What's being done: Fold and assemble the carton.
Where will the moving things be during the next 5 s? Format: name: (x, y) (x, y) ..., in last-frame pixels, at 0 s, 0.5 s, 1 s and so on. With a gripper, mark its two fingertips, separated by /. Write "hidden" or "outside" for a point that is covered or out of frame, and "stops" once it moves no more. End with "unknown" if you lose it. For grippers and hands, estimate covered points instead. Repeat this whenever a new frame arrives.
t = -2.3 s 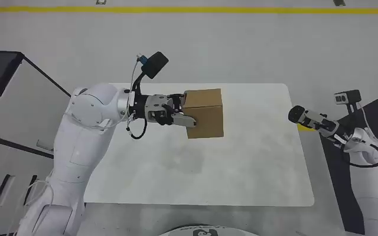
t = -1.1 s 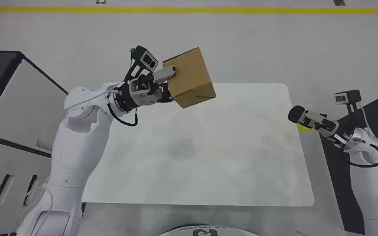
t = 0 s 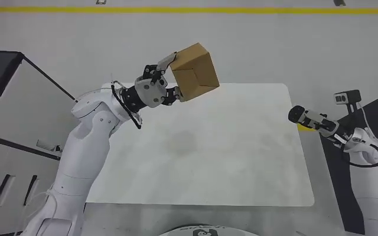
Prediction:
brown cardboard carton: (194, 72) (183, 64) (177, 57) (179, 58) (178, 58) (180, 60) (187, 68) (196, 80) (206, 91) (210, 100) (202, 99)
left gripper: (177, 53)/(188, 97) (164, 50)/(186, 87) (157, 54)/(186, 81) (159, 56)/(188, 84) (161, 59)/(187, 83) (163, 61)/(189, 86) (170, 63)/(193, 95) (180, 65)/(196, 105) (190, 68)/(198, 114) (193, 87)/(197, 114) (183, 88)/(189, 111)

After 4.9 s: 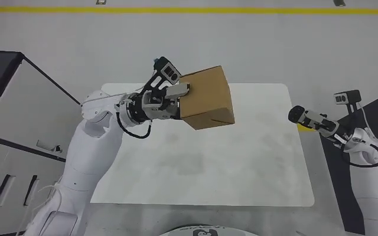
brown cardboard carton: (207, 98) (184, 104) (175, 100) (166, 95) (157, 91) (204, 100) (214, 101) (214, 87) (210, 81) (207, 77) (203, 76)
left gripper: (189, 87)/(194, 111) (158, 91)/(172, 112) (149, 86)/(167, 108) (141, 81)/(161, 104) (132, 76)/(155, 100) (190, 96)/(192, 107) (205, 109)/(202, 89) (208, 104)/(202, 67) (206, 101)/(201, 60) (203, 99)/(199, 57) (198, 97)/(196, 57)

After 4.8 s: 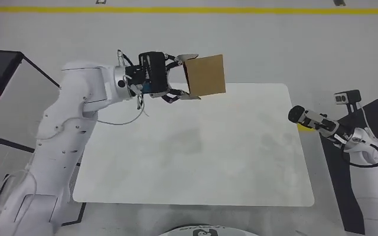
brown cardboard carton: (205, 76) (200, 76) (194, 76) (192, 76) (194, 79) (198, 85) (200, 87) (203, 88) (201, 81) (200, 74) (200, 79)
left gripper: (201, 99)/(198, 55) (194, 95)/(193, 60) (187, 91)/(188, 65) (184, 86)/(186, 72) (185, 82)/(187, 81) (188, 84)/(190, 90) (189, 84)/(190, 94) (191, 84)/(190, 99) (192, 85)/(193, 84) (194, 86)/(197, 70) (196, 96)/(197, 68)

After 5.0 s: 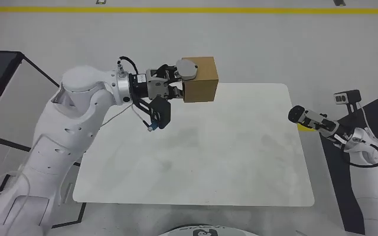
brown cardboard carton: (200, 79) (193, 83) (190, 89) (192, 97) (199, 112) (199, 114) (204, 128) (204, 129) (207, 137) (207, 139) (207, 141)
left gripper: (196, 96)/(197, 68) (190, 100)/(190, 69) (187, 106)/(184, 74) (190, 114)/(186, 83) (196, 127)/(194, 97) (196, 129)/(194, 100) (200, 142)/(199, 114) (200, 142)/(199, 117) (204, 149)/(201, 125) (205, 152)/(203, 129) (205, 154)/(202, 130)

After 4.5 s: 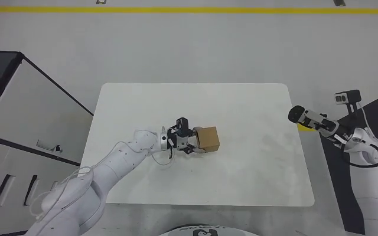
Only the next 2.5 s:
left gripper: (205, 152)/(203, 129) (205, 154)/(202, 130) (204, 156)/(201, 131) (196, 154)/(193, 126) (185, 151)/(183, 121) (175, 148)/(173, 115)

